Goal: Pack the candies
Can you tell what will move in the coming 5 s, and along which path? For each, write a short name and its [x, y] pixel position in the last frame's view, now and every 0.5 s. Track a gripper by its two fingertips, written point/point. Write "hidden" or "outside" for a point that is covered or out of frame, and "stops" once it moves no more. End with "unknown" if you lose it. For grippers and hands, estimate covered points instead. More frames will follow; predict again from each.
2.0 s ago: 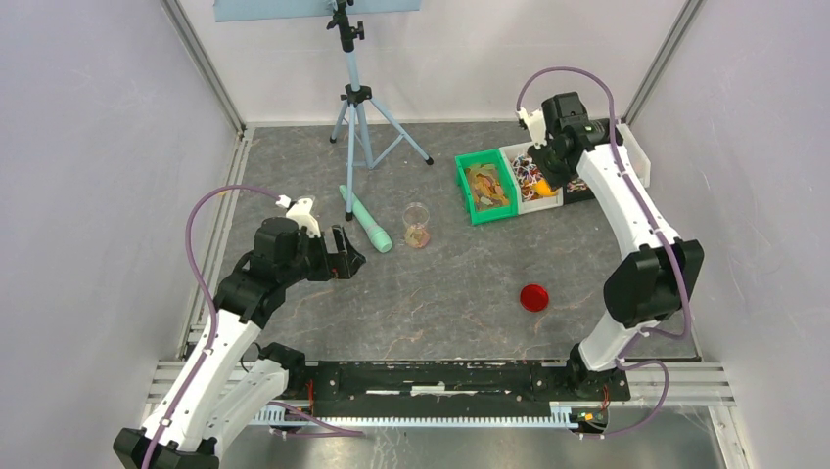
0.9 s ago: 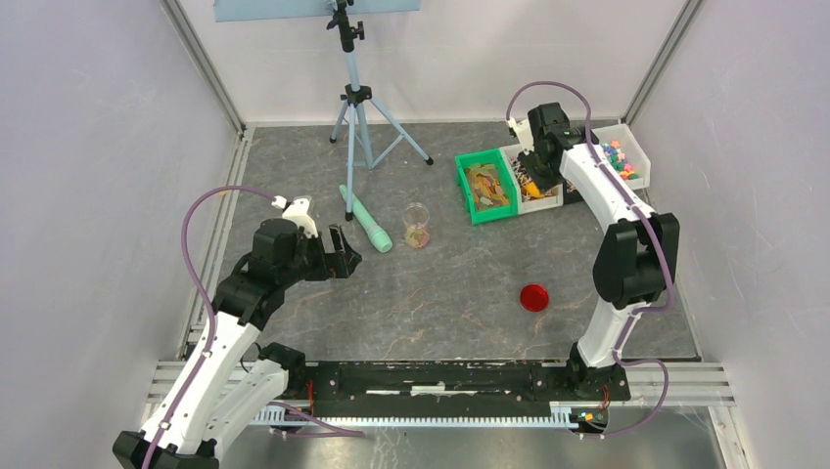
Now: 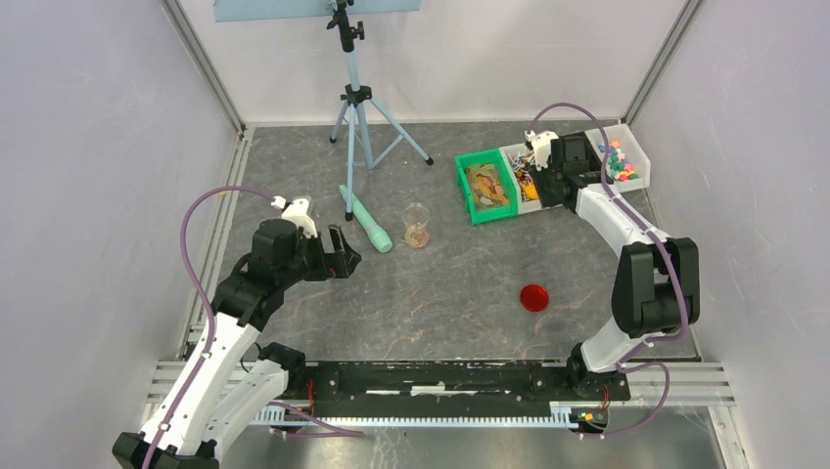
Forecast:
orange plastic scoop: [534, 193] [535, 192] [536, 188] [539, 184] [543, 181] [541, 178] [529, 176] [495, 194] [454, 220] [436, 230] [440, 226]
robot's right gripper: [542, 198]/[549, 194] [540, 201]/[548, 198] [542, 205]/[550, 203] [545, 209]/[554, 206] [550, 199]/[559, 196] [553, 208]/[562, 206] [541, 201]/[549, 197] [496, 208]/[503, 202] [471, 232]/[477, 225] [459, 244]/[464, 236] [462, 236]/[468, 229]

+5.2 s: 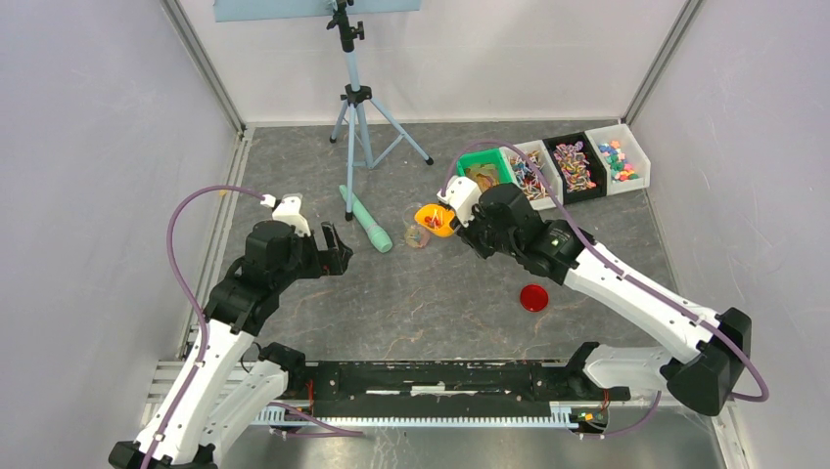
orange plastic scoop: [442, 224] [442, 223] [442, 222] [443, 222] [444, 222] [438, 221] [445, 193] [495, 165] [535, 169] [544, 186] [538, 190]
robot's right gripper: [463, 236]/[470, 229] [462, 234]/[468, 227] [462, 232]/[468, 225] [461, 229]/[466, 221] [460, 224]/[466, 216] [469, 235]/[473, 226] [464, 222]/[468, 212] [525, 159]/[534, 152] [550, 185]/[558, 179] [554, 187]/[562, 182] [548, 190]/[556, 185]

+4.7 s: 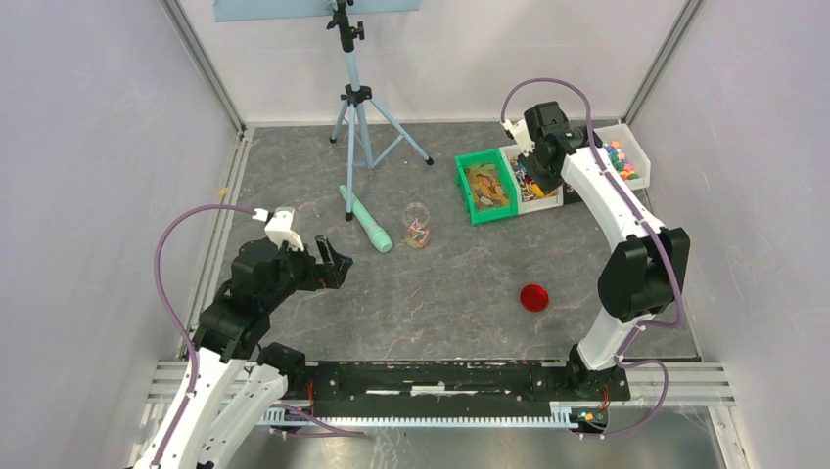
orange plastic scoop: [541, 189] [536, 190] [533, 190] [535, 192] [537, 193] [538, 192] [540, 191] [541, 190] [541, 179] [529, 170] [472, 192]
robot's right gripper: [550, 189]/[558, 184] [545, 191]/[553, 186] [547, 199]/[555, 195] [547, 204]/[555, 200] [547, 205]/[555, 202] [550, 207]/[558, 204] [551, 212]/[559, 209] [550, 214]/[559, 211] [551, 205]/[560, 203] [542, 199]/[550, 196] [491, 215]/[499, 209]

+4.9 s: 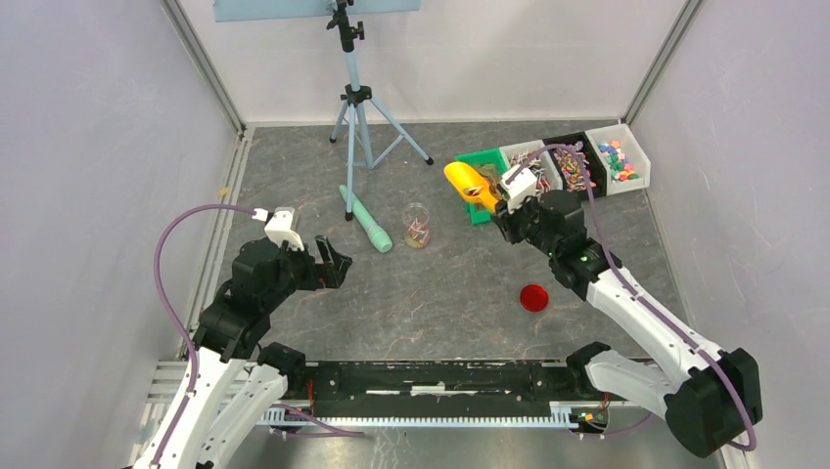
orange plastic scoop: [476, 189] [436, 215] [438, 219] [441, 223] [442, 223] [442, 223] [441, 223] [439, 223] [440, 214] [444, 199] [448, 183]
robot's right gripper: [493, 213]/[501, 208] [462, 236]/[468, 228] [463, 238]/[470, 230] [468, 241]/[474, 233] [467, 237]/[473, 229] [464, 235]/[470, 227] [463, 234]/[468, 226] [460, 234]/[465, 227] [457, 229]/[463, 221] [456, 228]/[462, 220] [468, 225]/[474, 217]

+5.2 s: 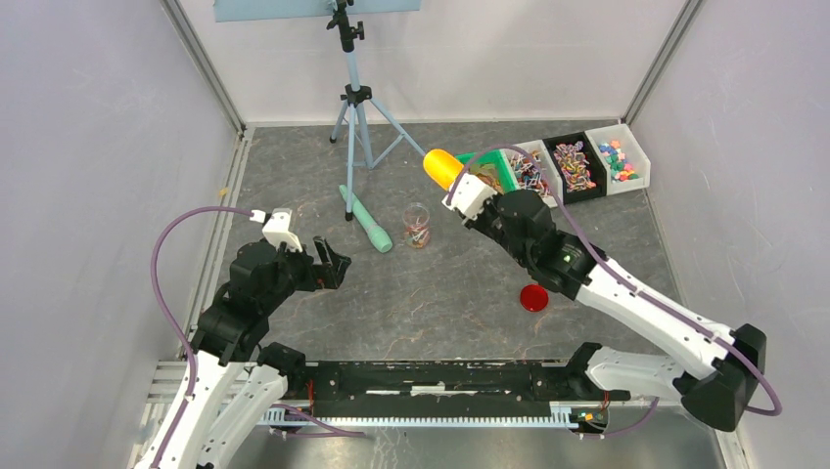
orange plastic scoop: [450, 175] [523, 148] [539, 177] [544, 186] [541, 191] [537, 191] [536, 192] [535, 194] [535, 194] [537, 192] [541, 189]
robot's right gripper: [479, 201]/[485, 193] [543, 171]/[552, 166] [550, 188]/[558, 184] [556, 192]/[564, 187] [548, 192]/[556, 187] [542, 195]/[550, 191] [543, 203]/[551, 199] [542, 204]/[550, 200] [541, 207]/[549, 204] [544, 206]/[552, 203] [552, 214]/[560, 211]

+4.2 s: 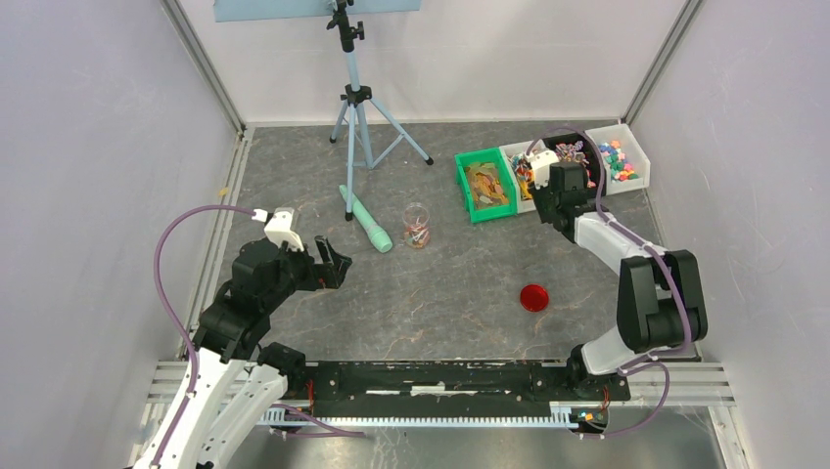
orange plastic scoop: [536, 193] [539, 190] [542, 188] [540, 181] [508, 183] [463, 201] [447, 217] [438, 218] [439, 219] stops
robot's right gripper: [542, 208]/[550, 205] [547, 206]/[555, 203] [552, 218]/[560, 215] [549, 211]/[558, 209] [525, 203]/[534, 199] [482, 242]/[488, 235] [472, 236]/[479, 229] [464, 237]/[470, 230] stops

